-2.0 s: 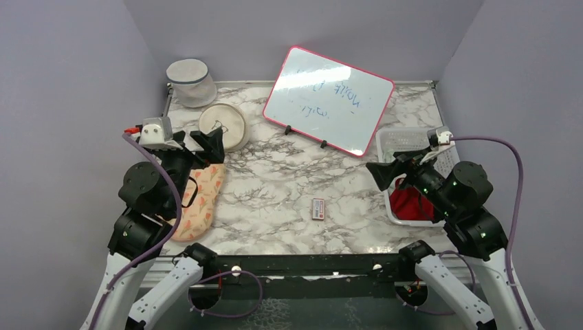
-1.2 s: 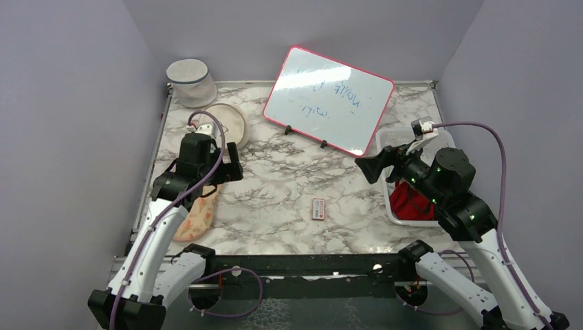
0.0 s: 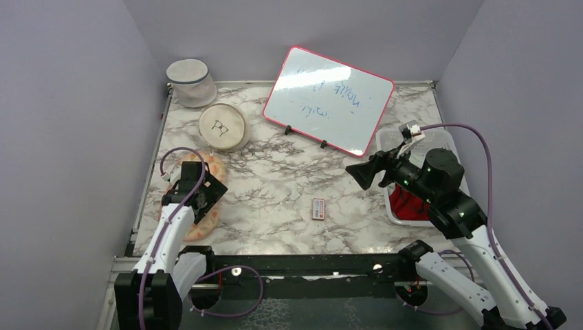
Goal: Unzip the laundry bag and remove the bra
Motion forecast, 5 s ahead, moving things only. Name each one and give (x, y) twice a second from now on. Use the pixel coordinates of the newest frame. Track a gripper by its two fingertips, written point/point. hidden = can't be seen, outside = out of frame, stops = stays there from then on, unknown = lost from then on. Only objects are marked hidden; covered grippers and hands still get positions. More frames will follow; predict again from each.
peach patterned laundry bag: (198, 196) (219, 196) (225, 199) (227, 199) (246, 198) (249, 198) (248, 199) (245, 201) (242, 201) (244, 200) (256, 194)
robot's left gripper: (204, 212)/(222, 192) (243, 199)/(253, 181) (235, 156)/(253, 147) (225, 217)/(243, 197) (266, 206)/(285, 191) (266, 176)/(290, 170) (257, 178)/(283, 176) (269, 192)/(278, 192) (274, 192)/(294, 195) (264, 192)/(279, 194) (288, 191)/(290, 192)
robot's right gripper: (347, 166)/(369, 157) (344, 167)/(366, 158) (329, 180)/(346, 170) (326, 187)/(340, 177) (326, 187)/(339, 178) (323, 187)/(336, 179) (323, 186)/(337, 177) (325, 191)/(339, 183) (325, 192)/(339, 183) stops

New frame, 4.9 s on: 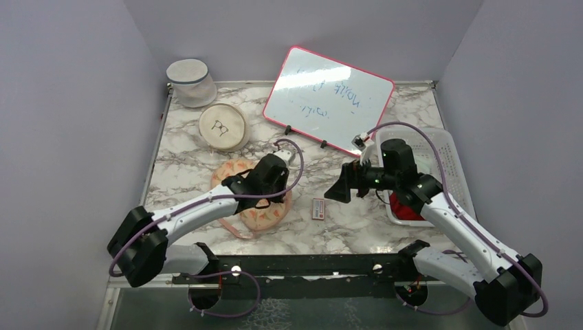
peach patterned laundry bag: (251, 195) (268, 191) (256, 196) (256, 197) (255, 197) (254, 199) (267, 201) (271, 201) (271, 200) stops
robot's left gripper: (284, 192)/(286, 193) (294, 206)/(295, 207) (273, 217)/(280, 219) (258, 205)/(283, 206) (266, 178)/(282, 181) (275, 187)/(277, 187) (290, 191)/(291, 192) stops
robot's right gripper: (325, 195)/(340, 186) (319, 202)/(330, 194) (313, 203)/(324, 195) (310, 208)/(320, 200) (314, 206)/(326, 196) (315, 206)/(327, 194) (312, 199)/(322, 185) (313, 199)/(320, 185) (310, 197)/(314, 184) (306, 200)/(309, 191) (308, 194)/(313, 180)

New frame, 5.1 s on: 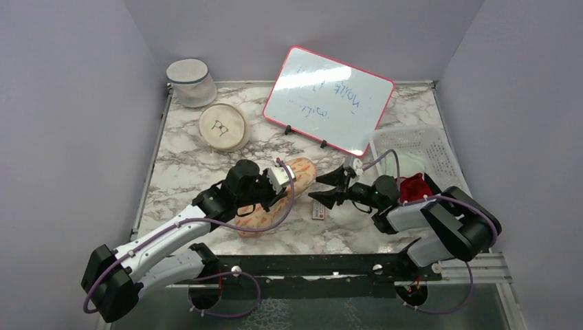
peach patterned laundry bag: (275, 198) (276, 199) (276, 200) (274, 201) (273, 203) (271, 203) (267, 210) hidden hidden (267, 196) (266, 197)
robot's left gripper: (287, 192)/(288, 194) (288, 193)/(289, 195) (289, 195)/(290, 197) (286, 189)/(293, 202) (296, 182)/(307, 193) (299, 184)/(301, 187) (291, 196)/(292, 198) (292, 193)/(293, 195) (284, 178)/(292, 197) (290, 188)/(305, 196) (295, 188)/(312, 192)

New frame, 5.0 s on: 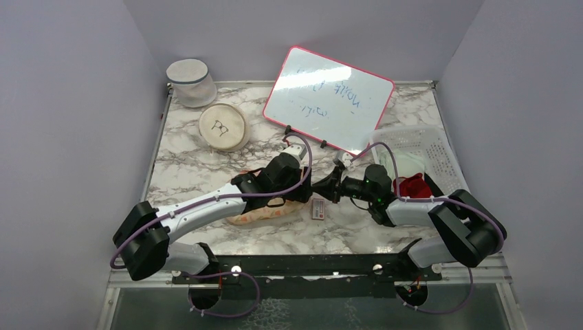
peach patterned laundry bag: (266, 197) (266, 197) (270, 195) (274, 187) (276, 175) (277, 177) (277, 177) (282, 179) (291, 184) (295, 187) (294, 188)
robot's left gripper: (297, 188)/(310, 192) (303, 192)/(304, 193) (301, 199)/(302, 200) (305, 205)/(305, 206) (292, 202)/(304, 214) (305, 188)/(313, 193) (304, 193)/(309, 196) (304, 196)/(305, 197) (287, 201)/(289, 202) (288, 193)/(304, 200) (297, 196)/(301, 198)
robot's right gripper: (309, 188)/(309, 187) (309, 189)/(309, 187) (311, 183)/(312, 182) (316, 181)/(317, 180) (315, 185)/(315, 184) (313, 188)/(314, 186) (313, 188)/(313, 187) (314, 186)/(314, 184) (318, 180)/(319, 179) (313, 191)/(313, 190) (313, 190)/(313, 189)

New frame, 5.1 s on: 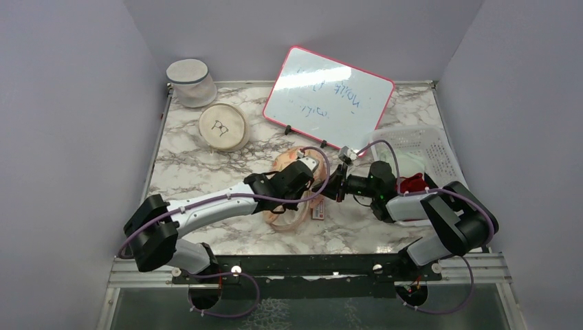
peach patterned laundry bag: (294, 188) (294, 198) (289, 201) (285, 203) (282, 205) (274, 210) (272, 210) (269, 212) (266, 214) (263, 211) (263, 207)
robot's left gripper: (294, 198)/(296, 199) (287, 198)/(289, 199) (274, 198)/(280, 202) (294, 190)/(306, 198) (296, 192)/(297, 193) (279, 186)/(281, 188) (281, 190)/(287, 199) (294, 187)/(307, 200) (304, 193)/(306, 195) (293, 196)/(294, 198) (287, 190)/(288, 191)

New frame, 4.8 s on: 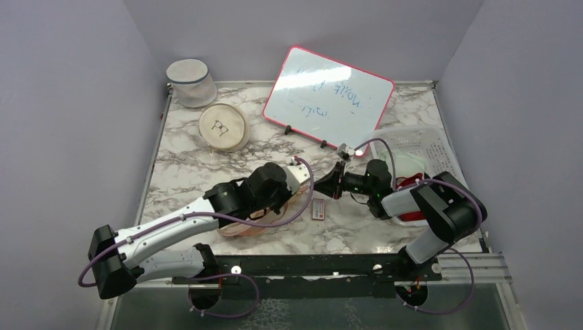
peach patterned laundry bag: (262, 208) (263, 206) (265, 205) (269, 203) (271, 203) (271, 201) (270, 199) (268, 197) stops
robot's left gripper: (289, 193)/(290, 195) (284, 185)/(285, 187) (278, 174)/(279, 176) (293, 169)/(294, 170) (284, 179)/(307, 197) (271, 195)/(288, 214) (270, 197)/(278, 207) (254, 172)/(264, 180) (223, 136)/(246, 148) (228, 109)/(257, 122) (244, 122)/(270, 137)
robot's right gripper: (310, 185)/(311, 184) (310, 185)/(310, 184) (311, 184)/(314, 180) (325, 173)/(334, 166) (331, 170)/(343, 164) (330, 171)/(342, 165) (330, 171)/(342, 165) (328, 175)/(340, 168) (309, 173)/(322, 164) (301, 188)/(308, 185) (301, 203)/(309, 201)

